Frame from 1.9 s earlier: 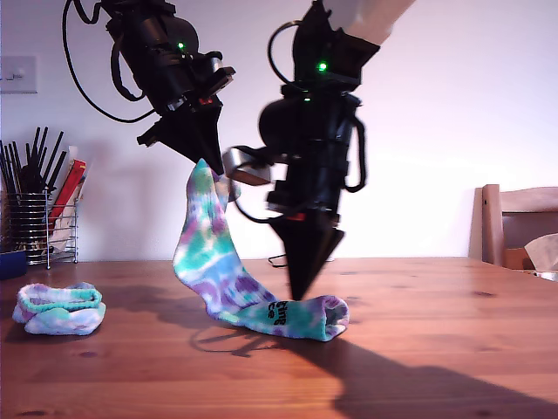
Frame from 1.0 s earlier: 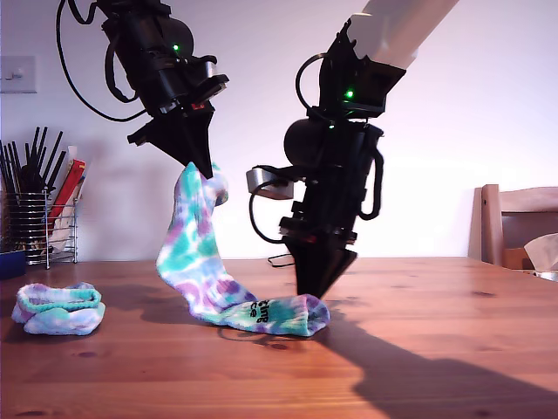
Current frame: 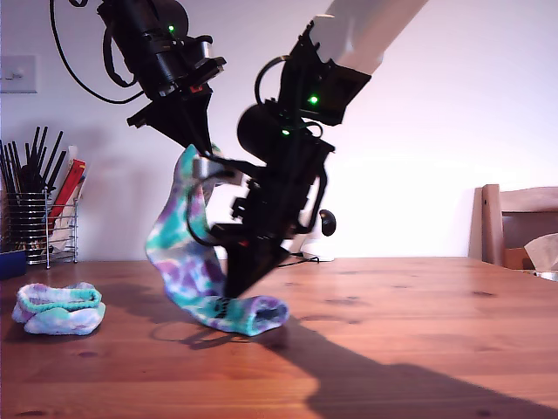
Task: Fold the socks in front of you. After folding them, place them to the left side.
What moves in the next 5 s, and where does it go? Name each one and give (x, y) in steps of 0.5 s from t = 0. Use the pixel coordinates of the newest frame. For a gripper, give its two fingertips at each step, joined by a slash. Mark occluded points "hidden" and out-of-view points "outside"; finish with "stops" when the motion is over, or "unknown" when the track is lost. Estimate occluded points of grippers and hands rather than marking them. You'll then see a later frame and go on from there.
long tie-dye sock: (199, 260) (193, 260) (183, 260) (169, 259) (176, 260) (190, 258) (199, 258) (196, 262) (197, 257) (211, 246) (216, 241)
robot's left gripper: (210, 160)/(211, 159) (201, 161)/(202, 160) (201, 160)/(202, 159) (202, 159)/(203, 159) (196, 162)/(198, 162) (216, 159)/(217, 159) (237, 158)/(238, 157) (227, 162)/(228, 162) (224, 157)/(225, 157) (231, 149)/(232, 148) (240, 143)/(240, 143)
robot's right gripper: (232, 308)/(232, 307) (223, 321)/(224, 320) (195, 319)/(196, 319) (182, 317)/(183, 317) (186, 317)/(187, 317) (203, 315)/(204, 315) (209, 314)/(210, 314) (205, 302)/(206, 302) (238, 217)/(238, 217) (267, 192)/(267, 192) (258, 144)/(264, 146)

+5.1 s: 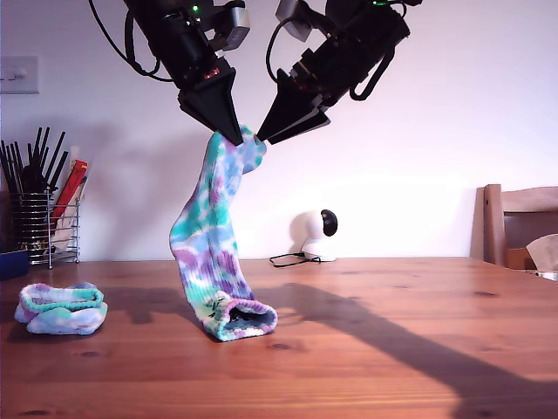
long tie-dye sock: (216, 241) (227, 237) (238, 237) (250, 241) (273, 247) (295, 248) (301, 248) (308, 246) (309, 247) (305, 248) (279, 238)
robot's left gripper: (240, 143)/(241, 143) (250, 137)/(250, 136) (253, 136)/(253, 135) (246, 106)/(251, 100) (254, 128)/(254, 128) (285, 215)/(285, 215) (299, 252)/(299, 252) (309, 284)/(309, 284) (309, 285)/(309, 285) (314, 283)/(314, 282) (254, 263)/(254, 262)
robot's right gripper: (258, 140)/(267, 143) (253, 134)/(261, 137) (255, 134)/(255, 135) (266, 145)/(267, 146) (302, 156)/(303, 156) (323, 158)/(323, 158) (328, 159)/(329, 159) (331, 161)/(332, 161) (330, 165)/(331, 165) (301, 169)/(301, 169) (301, 171)/(302, 172)

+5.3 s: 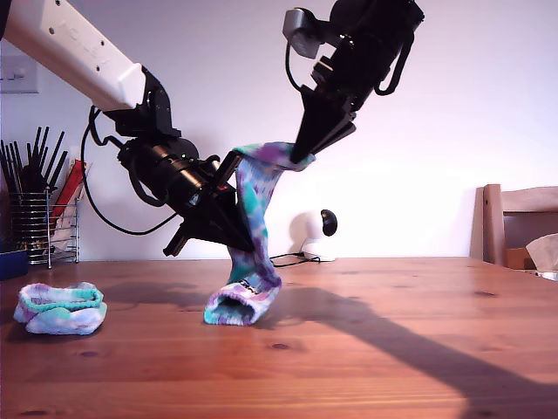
long tie-dye sock: (256, 230) (272, 250) (252, 246) (240, 245) (242, 250) (244, 255) (235, 274) (220, 297) (211, 311) (207, 315) (203, 320)
robot's left gripper: (252, 251)/(253, 251) (282, 275)/(283, 274) (191, 258)/(191, 258) (215, 256)/(215, 256) (209, 255)/(209, 255) (210, 254)/(210, 253) (210, 254)/(210, 254) (208, 252)/(209, 252) (204, 267)/(204, 267) (237, 275)/(237, 275) (229, 317)/(229, 317)
robot's right gripper: (296, 164)/(297, 164) (304, 167)/(305, 167) (286, 165)/(287, 166) (250, 170)/(250, 171) (251, 177)/(253, 179) (244, 177)/(253, 188) (237, 170)/(254, 188) (254, 201)/(271, 214) (256, 197)/(273, 209) (296, 201)/(303, 206) (313, 203)/(313, 203)

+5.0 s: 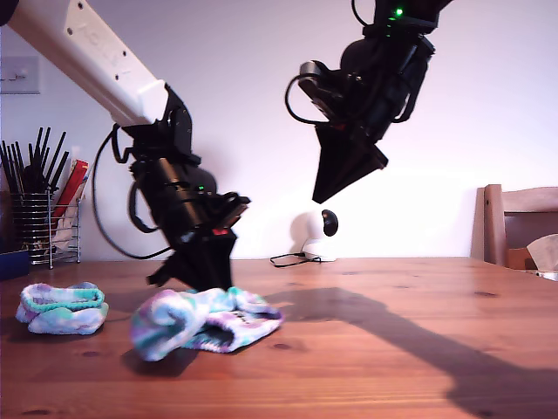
long tie-dye sock: (203, 320) (265, 311) (280, 308) stops
robot's left gripper: (229, 317)/(230, 317) (306, 307)/(306, 307) (282, 240)/(283, 240) (303, 222)/(303, 222) (290, 222)/(291, 222) (272, 107)/(272, 107) (282, 116)/(282, 116) (283, 168)/(283, 168) (246, 192)/(246, 192) (237, 259)/(237, 259) (216, 258)/(216, 258)
robot's right gripper: (313, 203)/(314, 203) (313, 201)/(314, 201) (294, 181)/(295, 182) (305, 189)/(305, 189) (308, 195)/(308, 196) (339, 204)/(339, 204) (363, 118)/(363, 118) (357, 154)/(358, 154) (331, 217)/(331, 217) (322, 216)/(322, 216) (318, 214)/(319, 214)

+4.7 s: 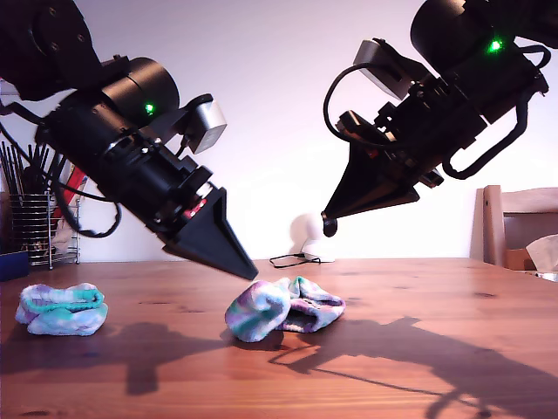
long tie-dye sock: (281, 308) (281, 308) (281, 308) (281, 308) (282, 308) (283, 307) (284, 305) (282, 296) (272, 277) (265, 261) (262, 272)
robot's left gripper: (252, 275)/(252, 275) (207, 242)/(207, 242) (219, 222)/(222, 223) (232, 263)/(239, 285) (249, 291)/(255, 314) (262, 268)/(266, 281) (269, 281)/(276, 301) (267, 273)/(267, 275) (255, 219)/(256, 220) (247, 129)/(248, 130) (220, 146)/(221, 146)
robot's right gripper: (325, 217)/(326, 217) (310, 214)/(311, 214) (306, 212)/(306, 213) (300, 205)/(301, 205) (299, 207)/(299, 208) (301, 212)/(301, 213) (301, 212)/(301, 212) (313, 222)/(314, 222) (313, 284)/(314, 284) (301, 291)/(302, 291) (287, 315)/(287, 315)

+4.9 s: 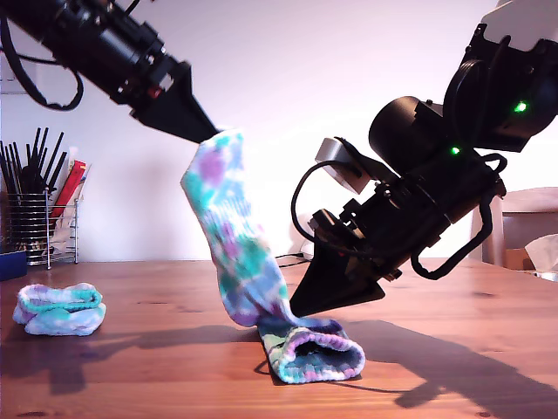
long tie-dye sock: (262, 272) (262, 272) (265, 275) (267, 279) (267, 281) (263, 275) (260, 260) (262, 265) (269, 277) (273, 274) (279, 271)
robot's left gripper: (222, 143)/(223, 144) (221, 146)/(222, 146) (233, 188)/(234, 189) (237, 162)/(238, 162) (232, 167)/(233, 167) (232, 150)/(233, 150) (234, 140)/(235, 139) (234, 154)/(235, 154) (243, 174)/(244, 174) (250, 166)/(251, 166) (256, 156)/(257, 156)
robot's right gripper: (288, 317)/(289, 318) (275, 274)/(276, 274) (283, 244)/(283, 245) (282, 274)/(282, 274) (282, 314)/(282, 314) (266, 334)/(266, 334) (261, 316)/(262, 316) (273, 297)/(274, 297) (296, 295)/(297, 295) (304, 297)/(304, 296) (318, 321)/(318, 321)

